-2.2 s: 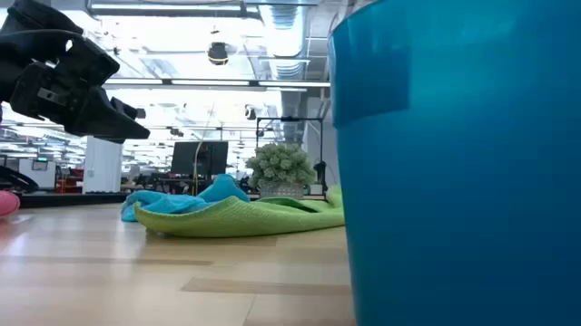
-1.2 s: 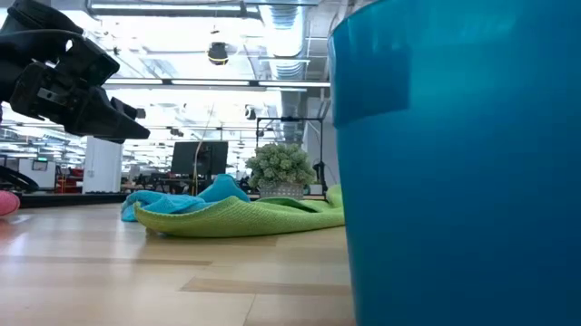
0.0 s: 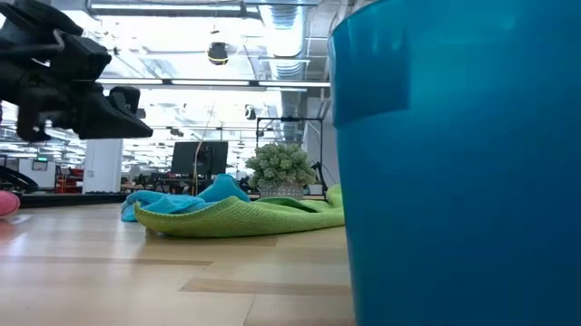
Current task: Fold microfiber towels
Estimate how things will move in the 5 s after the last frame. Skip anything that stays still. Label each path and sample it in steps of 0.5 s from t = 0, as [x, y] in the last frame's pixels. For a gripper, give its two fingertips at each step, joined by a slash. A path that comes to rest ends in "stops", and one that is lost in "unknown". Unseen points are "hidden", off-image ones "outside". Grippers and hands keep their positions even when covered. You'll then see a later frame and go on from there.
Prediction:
green microfiber towel: [254, 216] [254, 216] [254, 216] [254, 216] [254, 216] [254, 216] [254, 216] [252, 215] [252, 213] [258, 209] [267, 204]
robot's left gripper: [149, 134]/[149, 134] [163, 95]/[163, 95] [171, 109]/[171, 109] [176, 73]/[177, 62] [207, 93]/[212, 80] [247, 145]/[253, 142] [251, 198]/[257, 199] [246, 213]/[249, 216] [250, 209]/[250, 209] [278, 171]/[278, 171] [283, 161]/[283, 161]
robot's right gripper: [428, 131]/[430, 135] [427, 127]/[430, 131] [426, 116]/[428, 120] [422, 81]/[424, 86] [408, 93]/[411, 97] [405, 102]/[408, 105] [405, 102]/[408, 105] [405, 102]/[408, 106] [403, 103]/[405, 107] [378, 110]/[378, 112] [341, 129]/[341, 129]

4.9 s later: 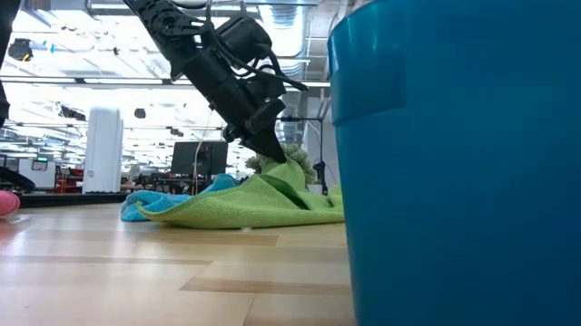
green microfiber towel: [267, 204] [266, 204] [266, 204] [268, 203] [271, 200] [282, 198] [317, 196] stops
robot's right gripper: [348, 121]/[348, 122] [300, 160]/[301, 157] [274, 190]/[276, 183] [276, 205]/[278, 200] [287, 186]/[287, 185] [367, 176]/[367, 175] [422, 184]/[422, 182] [369, 110]/[369, 111] [313, 148]/[312, 147] [286, 193]/[285, 188] [292, 226]/[291, 219]

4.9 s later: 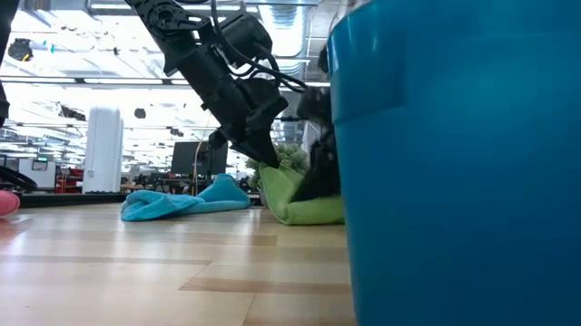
green microfiber towel: [314, 199] [314, 199] [315, 187] [317, 166] [323, 159] [330, 133] [331, 107] [323, 108] [316, 109] [317, 114] [313, 122]
robot's left gripper: [276, 166]/[276, 166] [276, 166]/[276, 166] [274, 167]/[274, 167] [269, 169]/[269, 169] [262, 171]/[262, 171] [267, 144]/[267, 144] [247, 44]/[247, 44] [233, 13]/[233, 13] [229, 26]/[229, 26] [227, 33]/[227, 33] [216, 49]/[216, 49]
robot's right gripper: [292, 218]/[291, 212] [293, 224]/[293, 220] [286, 201]/[285, 199] [299, 131]/[298, 131] [317, 88]/[316, 90] [334, 38]/[334, 38] outside outside [377, 4]/[379, 4] [373, 18]/[374, 18] [376, 39]/[377, 39]

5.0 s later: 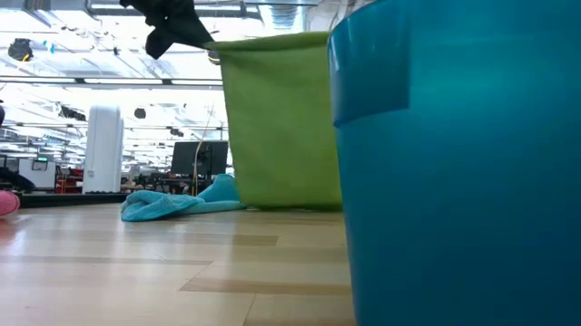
green microfiber towel: [313, 122] [303, 131] [307, 158] [301, 176] [296, 181] [299, 180] [300, 190] [294, 204] stops
robot's left gripper: [216, 49]/[216, 49] [205, 58]/[205, 58] [215, 104]/[215, 104] [222, 128]/[222, 128] [230, 121]/[230, 121] [231, 124]/[231, 124] [233, 152]/[233, 152] [230, 151]/[234, 151] [248, 145]/[254, 139] [250, 143]/[252, 137] [248, 180]/[250, 177]
robot's right gripper: [376, 39]/[377, 39] [393, 50]/[394, 52] [401, 85]/[402, 87] [393, 146]/[395, 146] [389, 150]/[392, 150] [404, 151]/[408, 152] [408, 182]/[412, 182] [408, 194]/[417, 191] [393, 177]/[395, 170] [387, 183]/[389, 178] [384, 208]/[385, 204]

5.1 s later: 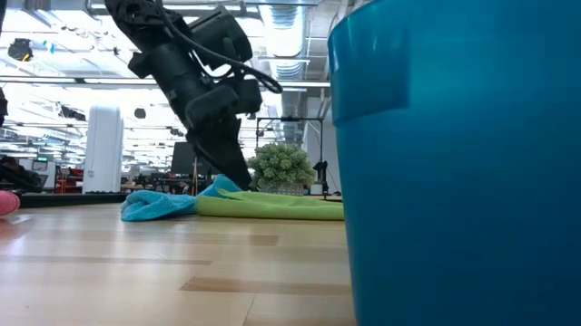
robot's left gripper: [247, 185]/[248, 182] [247, 180]/[250, 177] [241, 134]/[243, 135] [236, 170]/[235, 172] [234, 171]/[233, 173] [231, 172]/[230, 175] [223, 175]/[221, 179] [228, 175]/[224, 180] [220, 200]/[213, 206] [225, 192]/[220, 199] [232, 191]/[226, 198]
robot's right gripper: [386, 213]/[387, 210] [382, 188]/[384, 186] [380, 173]/[380, 171] [387, 196]/[382, 192] [390, 222]/[384, 215] [385, 215]/[382, 212] stops

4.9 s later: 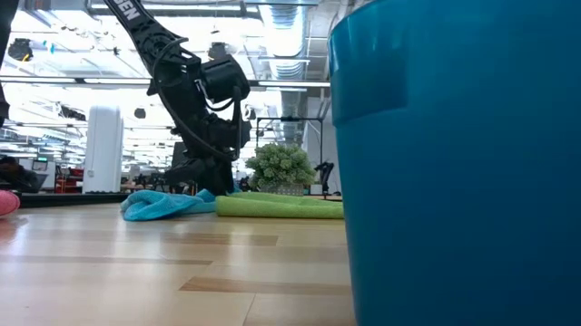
green microfiber towel: [301, 206] [301, 206] [301, 206] [301, 206] [301, 207] [301, 205] [301, 199] [299, 187] [295, 180] [295, 166] [299, 156]
robot's left gripper: [231, 191]/[225, 198] [232, 194]/[230, 196] [229, 195]/[223, 201] [230, 193]/[221, 201] [229, 206]/[224, 211] [227, 205]/[227, 205] [234, 176]/[234, 176] [232, 139]/[232, 139] [227, 122]/[227, 122] [222, 96]/[222, 96] [233, 110]/[233, 110]
robot's right gripper: [385, 213]/[384, 212] [385, 213]/[384, 212] [385, 213]/[384, 212] [385, 213]/[384, 212] [385, 213]/[384, 212] [385, 213]/[384, 212] [383, 185]/[382, 184] [391, 159]/[390, 159] [411, 148]/[410, 150] [428, 111]/[426, 115] [417, 119]/[418, 122]

